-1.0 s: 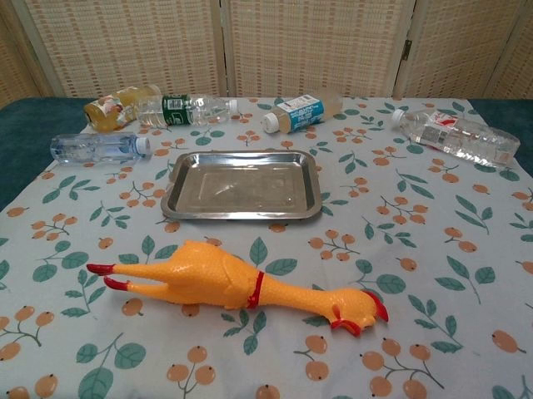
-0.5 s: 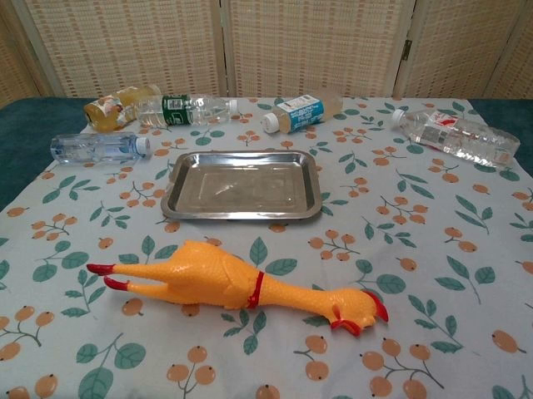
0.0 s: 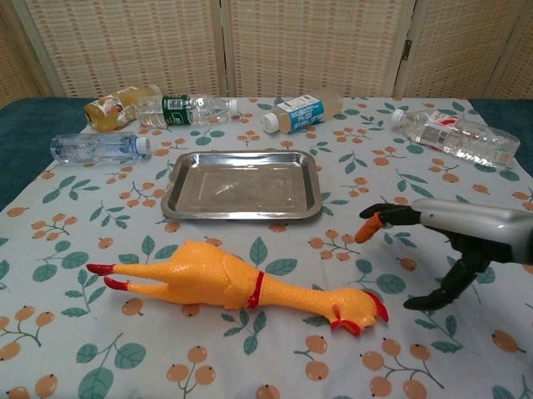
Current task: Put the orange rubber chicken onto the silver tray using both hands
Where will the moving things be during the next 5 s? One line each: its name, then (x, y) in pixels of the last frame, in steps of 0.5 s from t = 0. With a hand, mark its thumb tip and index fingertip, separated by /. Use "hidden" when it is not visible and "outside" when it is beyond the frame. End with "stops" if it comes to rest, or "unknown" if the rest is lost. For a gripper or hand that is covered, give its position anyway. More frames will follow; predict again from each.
orange rubber chicken: (238, 286) (238, 286) (238, 286) (234, 283) (222, 257) (230, 195) (215, 164) (196, 161) (192, 163) (194, 159) (202, 169)
left robot hand: outside outside outside outside outside (65, 224)/(112, 126) (116, 200)/(147, 116) (157, 183)/(173, 120) (161, 181)/(169, 139) (163, 178)/(174, 135) (172, 196)/(199, 143)
right robot hand: (406, 305)/(357, 240) (329, 315)/(293, 259) (295, 318)/(278, 280) (297, 305)/(291, 276) (281, 265)/(279, 239) (283, 208)/(284, 181) (265, 180)/(270, 154) (245, 174)/(250, 151) (240, 167)/(248, 145) (246, 166)/(253, 144) (248, 170)/(256, 149)

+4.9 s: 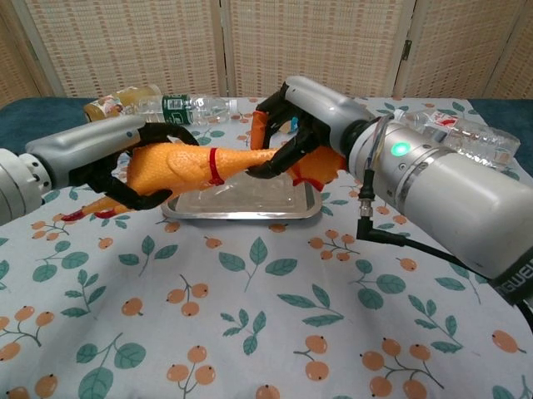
orange rubber chicken: (202, 169) (201, 168) (197, 154) (202, 172) (207, 146) (218, 134) (235, 127) (268, 118) (260, 134) (229, 163) (236, 175)
left robot hand: (171, 193)/(197, 145) (176, 206)/(208, 137) (179, 166)/(192, 127) (186, 194)/(198, 147) (213, 152)/(226, 78) (213, 146)/(230, 64) (201, 152)/(218, 73) (173, 133)/(191, 52) (155, 132)/(177, 51) (154, 139)/(176, 65) (155, 143)/(179, 72)
right robot hand: (248, 171)/(257, 150) (245, 163)/(255, 144) (245, 160)/(258, 140) (246, 162)/(261, 143) (253, 157)/(287, 134) (257, 148)/(299, 126) (265, 139)/(307, 121) (293, 132)/(330, 119) (285, 149)/(314, 139) (253, 180)/(277, 167) (265, 194)/(269, 180)

